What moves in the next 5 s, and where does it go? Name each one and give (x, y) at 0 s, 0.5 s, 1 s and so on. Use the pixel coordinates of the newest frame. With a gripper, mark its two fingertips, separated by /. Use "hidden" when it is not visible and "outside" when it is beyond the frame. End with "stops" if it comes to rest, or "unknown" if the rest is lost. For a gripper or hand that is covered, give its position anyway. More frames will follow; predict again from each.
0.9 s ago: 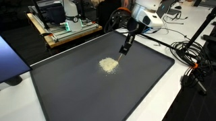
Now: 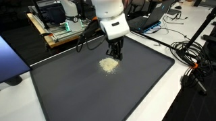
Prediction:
thin wooden stick: (119, 58) (114, 56) (109, 54) (105, 53) (102, 53) (102, 53) (102, 55) (102, 57) (103, 54) (104, 50) (107, 47)
gripper: (117, 59)/(118, 57) (107, 55)/(108, 53) (103, 52)/(104, 50) (97, 51)/(98, 50) (96, 51)/(97, 49) (95, 51)/(96, 50) (96, 53)/(97, 52) (97, 55)/(99, 54) (98, 51)/(100, 50) (101, 45)/(102, 44) (104, 41)/(106, 41)

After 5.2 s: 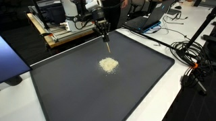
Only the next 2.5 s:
thin wooden stick: (108, 46) (107, 48) (107, 50) (107, 50) (103, 52) (101, 51)
gripper: (106, 41)/(107, 40) (108, 42)/(109, 42) (106, 44)/(107, 44) (106, 44)/(106, 44) (103, 46)/(103, 46) (100, 45)/(100, 45)

